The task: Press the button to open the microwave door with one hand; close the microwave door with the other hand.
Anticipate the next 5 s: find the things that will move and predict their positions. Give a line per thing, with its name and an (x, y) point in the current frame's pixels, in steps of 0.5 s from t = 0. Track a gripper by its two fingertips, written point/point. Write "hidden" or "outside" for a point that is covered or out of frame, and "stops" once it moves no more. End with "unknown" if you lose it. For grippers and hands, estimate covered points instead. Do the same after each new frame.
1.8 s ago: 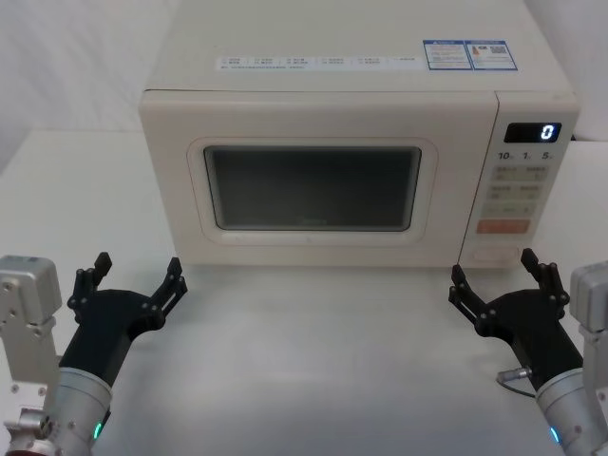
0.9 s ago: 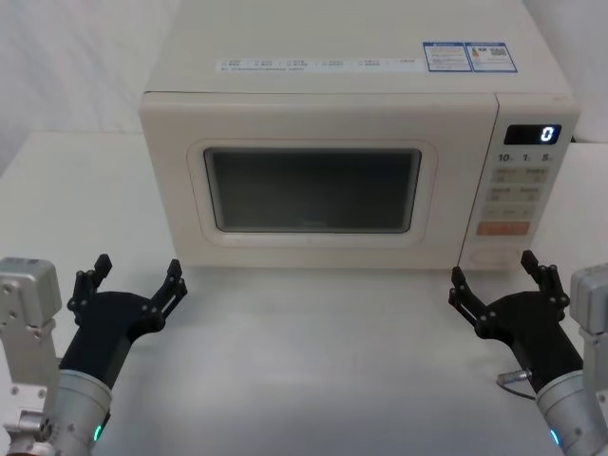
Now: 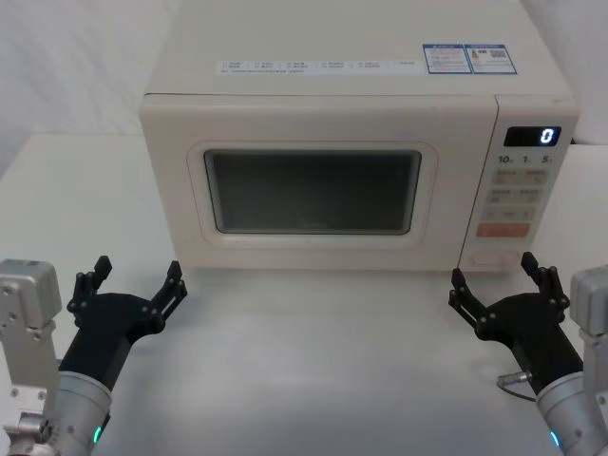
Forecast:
right gripper: (457, 272)/(527, 256) (459, 270)/(524, 256) (462, 269)/(522, 256) (478, 265)/(507, 259) (489, 265)/(499, 263) (491, 265)/(498, 264) (491, 265)/(498, 264) (492, 265)/(499, 264) (496, 264)/(502, 263) stops

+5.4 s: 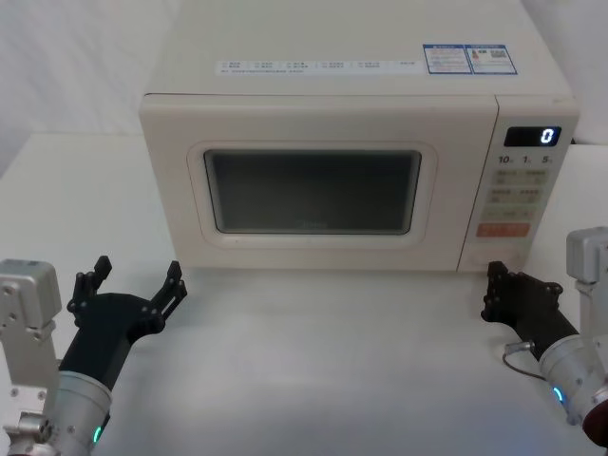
cream microwave door: (317, 182) (317, 182) (317, 182) (317, 182) (315, 193) (308, 218) (253, 255) (185, 294) stops
right gripper: (492, 265)/(499, 264) (493, 260)/(500, 259) (490, 255)/(496, 254) (487, 253)/(494, 253) (485, 250)/(491, 249) (480, 247)/(487, 246) (481, 247)/(489, 246) (484, 249)/(491, 248) (484, 253)/(491, 252) (504, 255)/(512, 254) (525, 258)/(533, 257)

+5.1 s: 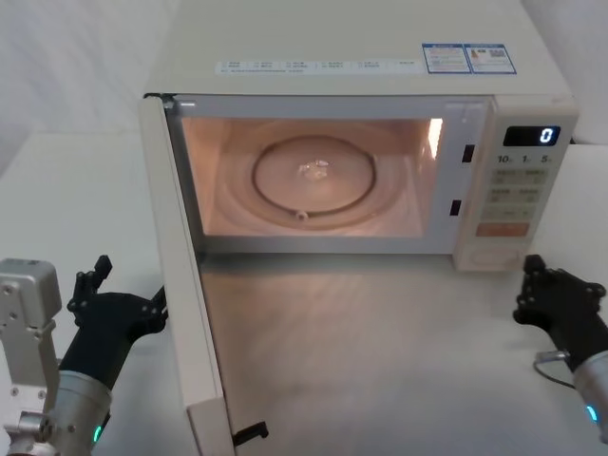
right gripper: (529, 258)/(537, 257) (594, 249)/(601, 248) (588, 242)/(596, 241) (584, 240)/(594, 239) (573, 240)/(600, 236) (557, 241)/(606, 233) (552, 243)/(606, 233) stops

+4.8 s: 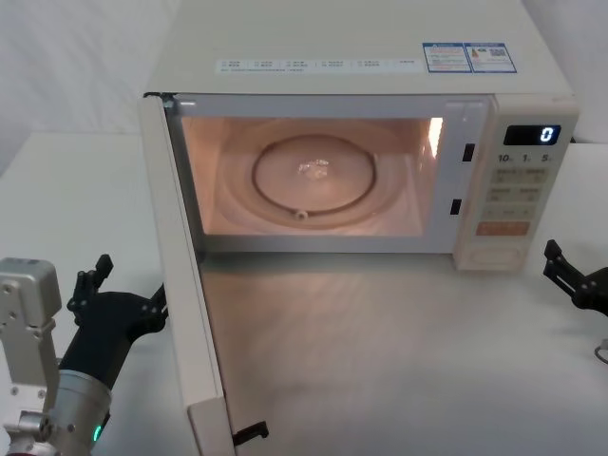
cream microwave door: (189, 296) (189, 296) (189, 296) (189, 296) (189, 296) (189, 296) (189, 296) (210, 286) (263, 258) (307, 232) (315, 214)
left gripper: (106, 257)/(173, 262) (120, 257)/(160, 260) (134, 262)/(143, 263) (135, 263)/(141, 263) (134, 262)/(140, 263) (105, 253)/(112, 253) (62, 217)/(70, 219) (96, 183)/(104, 187) (181, 178)/(189, 185) (251, 182)/(259, 190) (273, 209)/(280, 216)

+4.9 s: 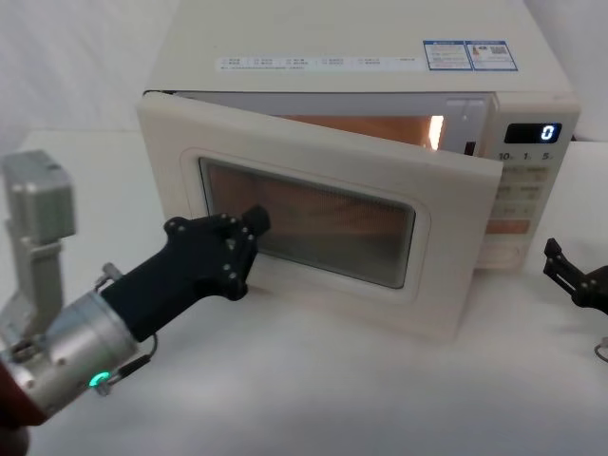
cream microwave door: (315, 214) (315, 215) (315, 214) (316, 209) (317, 199) (317, 186) stops
left gripper: (257, 210)/(264, 217) (333, 207)/(339, 213) (384, 199)/(390, 205) (401, 176)/(407, 182) (409, 155)/(416, 160) (389, 128)/(395, 132) (382, 121)/(389, 124) (387, 124)/(393, 128) (354, 155)/(360, 159) (312, 194)/(318, 197) (241, 220)/(247, 222)

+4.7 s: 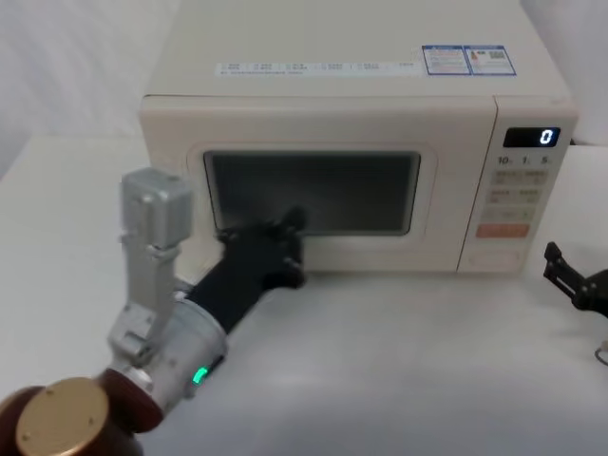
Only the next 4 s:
left gripper: (295, 209)/(301, 212) (205, 227)/(211, 228) (114, 244)/(121, 245) (99, 256)/(106, 256) (107, 258)/(114, 258) (103, 254)/(124, 255) (89, 255)/(138, 256) (82, 256)/(144, 257) (78, 256)/(147, 257)

